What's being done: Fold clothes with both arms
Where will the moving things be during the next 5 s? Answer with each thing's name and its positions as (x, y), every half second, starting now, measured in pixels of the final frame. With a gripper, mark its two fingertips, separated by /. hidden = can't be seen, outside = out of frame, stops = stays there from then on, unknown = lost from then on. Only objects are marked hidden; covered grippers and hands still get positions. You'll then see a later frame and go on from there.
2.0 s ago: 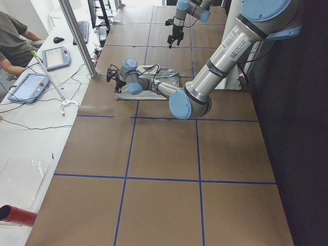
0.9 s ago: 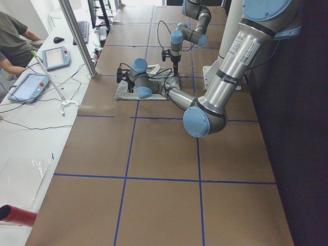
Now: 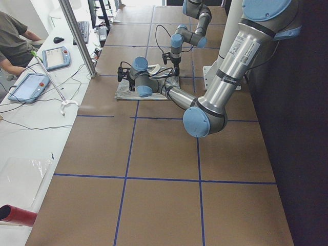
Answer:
robot's right gripper: (177, 75)/(175, 67) (178, 64)/(175, 56) (171, 69)/(168, 61) (165, 76)/(163, 68) (162, 76)/(160, 67) (158, 70)/(156, 61) (152, 65)/(150, 57) (146, 71)/(145, 63) (146, 76)/(145, 68) (144, 75)/(143, 67) (139, 67)/(139, 59)

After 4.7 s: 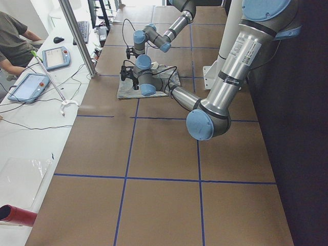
robot's left gripper: (134, 88)/(134, 82) (135, 88)/(135, 83) (135, 88)/(135, 83) (135, 89)/(135, 83) (135, 89)/(135, 83) (135, 88)/(135, 83) (135, 88)/(135, 83) (135, 88)/(135, 82) (151, 86)/(150, 80) (177, 91)/(174, 85) (186, 94)/(183, 89)
robot's right gripper: (142, 72)/(141, 64) (139, 65)/(138, 57) (147, 63)/(149, 56) (164, 67)/(168, 63) (170, 70)/(174, 67) (171, 71)/(175, 67) (173, 70)/(174, 69) (174, 69)/(174, 69) (178, 68)/(179, 68) (181, 67)/(181, 67) (181, 67)/(181, 67)

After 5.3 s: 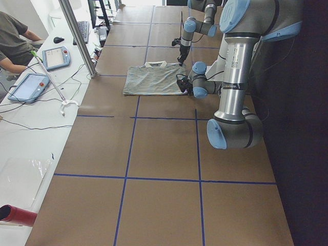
striped shirt: (156, 79) (156, 79) (156, 78) (155, 78) (152, 78) (150, 78) stops
robot's left gripper: (187, 95)/(185, 90) (187, 93)/(186, 92) (187, 86)/(187, 85) (180, 68)/(180, 68) (166, 70)/(166, 70) (158, 76)/(158, 75) (137, 86)/(137, 85) (123, 91)/(122, 86) (131, 83)/(130, 79) (141, 77)/(141, 77) (143, 80)/(143, 80)
robot's right gripper: (181, 67)/(181, 67) (181, 67)/(182, 67) (183, 66)/(183, 66) (177, 56)/(177, 56) (160, 56)/(160, 56) (150, 59)/(150, 59) (138, 64)/(139, 64) (126, 61)/(133, 58) (128, 57)/(136, 54) stops

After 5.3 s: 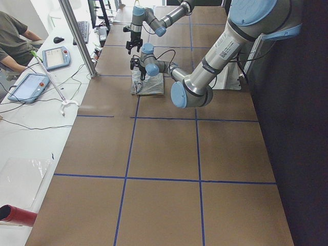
robot's left gripper: (142, 80)/(142, 80) (130, 83)/(130, 83) (123, 79)/(123, 79) (125, 77)/(125, 77) (125, 77)/(125, 77) (126, 78)/(126, 78) (134, 80)/(134, 80) (145, 85)/(145, 85) (142, 88)/(142, 88) (129, 87)/(129, 87) (114, 90)/(114, 90)
robot's right gripper: (130, 56)/(138, 54) (131, 57)/(139, 55) (135, 62)/(143, 59) (144, 70)/(148, 68) (143, 71)/(143, 71) (133, 68)/(133, 68) (123, 62)/(123, 62) (122, 54)/(122, 54) (124, 52)/(124, 52) (127, 51)/(127, 51) (130, 48)/(130, 48)

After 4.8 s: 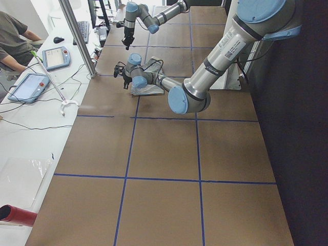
robot's left gripper: (119, 89)/(119, 89) (114, 99)/(114, 99) (117, 114)/(117, 114) (119, 136)/(119, 135) (146, 170)/(151, 155) (153, 175)/(157, 157) (151, 180)/(155, 162) (148, 178)/(153, 160) (148, 175)/(154, 157) (150, 174)/(155, 156) (154, 175)/(159, 157)
robot's right gripper: (129, 50)/(129, 50) (132, 37)/(132, 37) (140, 17)/(140, 17) (155, 12)/(156, 11) (164, 9)/(164, 5) stops

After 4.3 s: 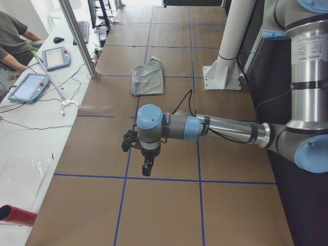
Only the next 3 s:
robot's left gripper: (148, 174)/(154, 156) (153, 174)/(158, 157) (155, 174)/(160, 157) (155, 174)/(160, 156) (157, 171)/(161, 153) (161, 175)/(165, 157) (164, 178)/(168, 160)

